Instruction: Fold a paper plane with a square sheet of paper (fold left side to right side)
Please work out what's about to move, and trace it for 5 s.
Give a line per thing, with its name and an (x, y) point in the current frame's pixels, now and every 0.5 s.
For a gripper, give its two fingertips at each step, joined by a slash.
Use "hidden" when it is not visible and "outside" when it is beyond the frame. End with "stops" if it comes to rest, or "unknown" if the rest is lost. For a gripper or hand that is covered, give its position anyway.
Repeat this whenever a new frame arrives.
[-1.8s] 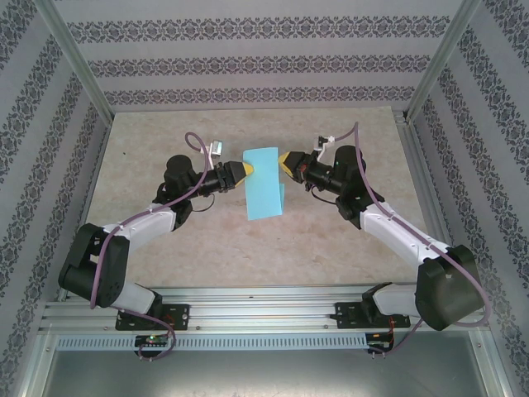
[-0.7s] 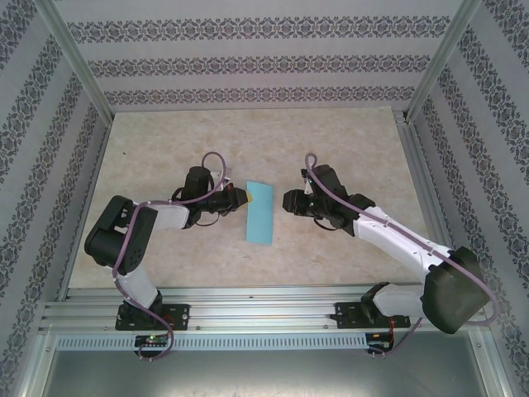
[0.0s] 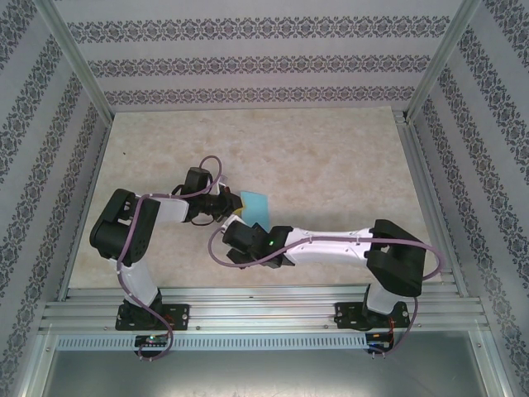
robot's left gripper: (245, 207)/(245, 207) (245, 208)/(245, 208) (239, 213)/(244, 208) (237, 195)/(240, 193) (247, 209)/(249, 208) stops
robot's right gripper: (236, 253)/(252, 237) (241, 248)/(248, 240) (247, 245)/(247, 245) (246, 246)/(246, 246) (250, 243)/(250, 243) (257, 234)/(257, 234) (263, 229)/(263, 229) (265, 228)/(265, 228) (265, 226)/(265, 226) (265, 228)/(265, 228) (264, 230)/(264, 230)

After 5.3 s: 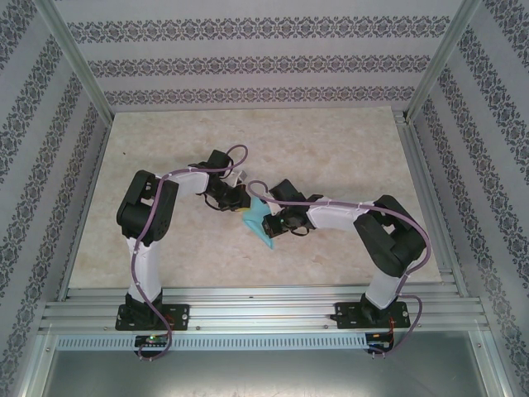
robot's left gripper: (250, 209)/(251, 209) (250, 209)/(251, 209) (250, 209)/(251, 209) (250, 209)/(251, 209) (250, 209)/(251, 209) (249, 209)/(252, 208) (233, 194)/(239, 191) (248, 221)/(251, 219) (256, 220)/(258, 218) (255, 222)/(257, 220) (253, 224)/(255, 222)

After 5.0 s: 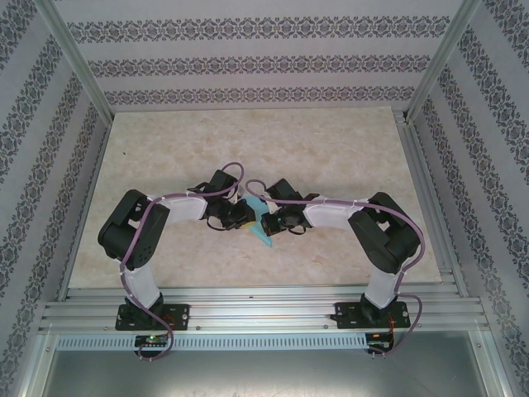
robot's right gripper: (265, 228)/(265, 228) (264, 228)/(264, 228) (268, 220)/(273, 219) (252, 234)/(256, 234) (255, 240)/(259, 240) (258, 243)/(262, 243) (260, 245)/(263, 245) (263, 246)/(264, 247) (271, 252)/(272, 252) (263, 241)/(263, 242) (265, 244)/(266, 245)

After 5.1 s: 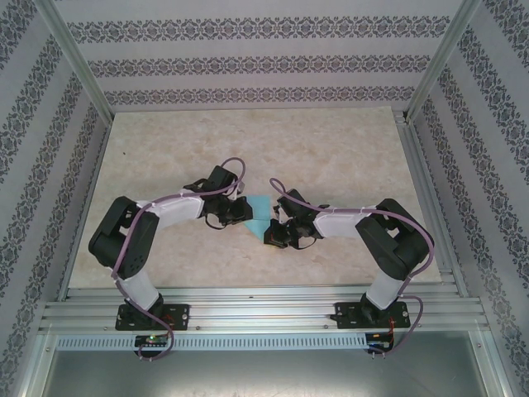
robot's left gripper: (250, 220)/(252, 219) (258, 237)/(259, 237) (261, 239)/(262, 239) (261, 238)/(262, 238) (260, 235)/(260, 235) (255, 223)/(255, 222) (255, 223)/(256, 222) (260, 229)/(261, 229) (260, 231)/(261, 231) (258, 230)/(259, 230) (256, 226)/(257, 226)

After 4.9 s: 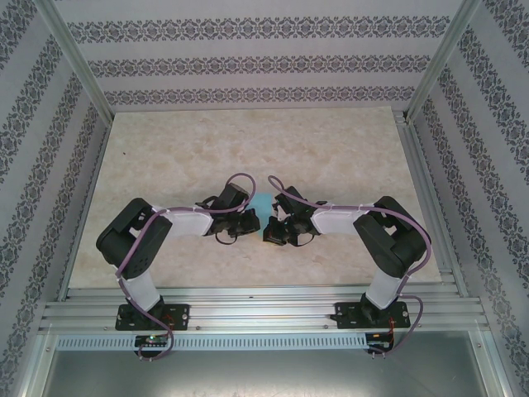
robot's left gripper: (256, 227)/(257, 227) (248, 219)/(249, 218) (231, 208)/(234, 207) (214, 192)/(225, 187) (223, 217)/(233, 209) (228, 218)/(238, 210) (242, 218)/(251, 212) (250, 216)/(252, 214) stops
robot's right gripper: (265, 243)/(265, 243) (265, 243)/(265, 243) (265, 243)/(265, 243) (267, 222)/(273, 223) (267, 219)/(275, 220) (272, 220)/(272, 220) (272, 220)/(272, 220) (272, 217)/(277, 217) (257, 231)/(267, 228) (259, 234)/(268, 231) (263, 234)/(265, 233)

